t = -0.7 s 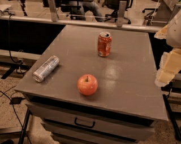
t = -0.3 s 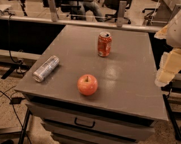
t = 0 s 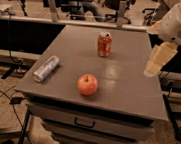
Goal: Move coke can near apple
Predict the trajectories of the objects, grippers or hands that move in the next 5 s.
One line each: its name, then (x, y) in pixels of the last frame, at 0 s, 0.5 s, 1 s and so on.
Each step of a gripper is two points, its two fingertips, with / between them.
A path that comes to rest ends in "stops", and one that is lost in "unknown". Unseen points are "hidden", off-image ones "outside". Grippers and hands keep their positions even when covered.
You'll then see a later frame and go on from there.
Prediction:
red coke can: (104, 44) (104, 44) (104, 44) (104, 44) (104, 44) (104, 44) (103, 42) (105, 42) (109, 46) (111, 51) (111, 57)
white gripper with yellow fingers: (148, 74)/(147, 31) (133, 64)/(135, 27) (120, 56)/(125, 23) (111, 52)/(119, 24) (105, 49)/(115, 26) (100, 46)/(108, 31) (99, 42)/(103, 33) (102, 42)/(105, 32) (106, 46)/(108, 35) (108, 52)/(109, 39) (108, 58)/(107, 43)

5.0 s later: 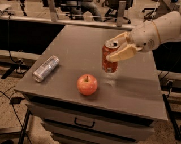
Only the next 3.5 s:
red coke can: (111, 57) (111, 61) (111, 66) (111, 69) (111, 73) (110, 77) (110, 78) (110, 79)
white gripper with yellow fingers: (108, 58)/(107, 43) (108, 63)/(108, 47) (109, 68)/(108, 52) (109, 72)/(107, 56) (110, 76)/(107, 60) (109, 80)/(105, 64) (109, 81)/(104, 65) (116, 88)/(105, 62)

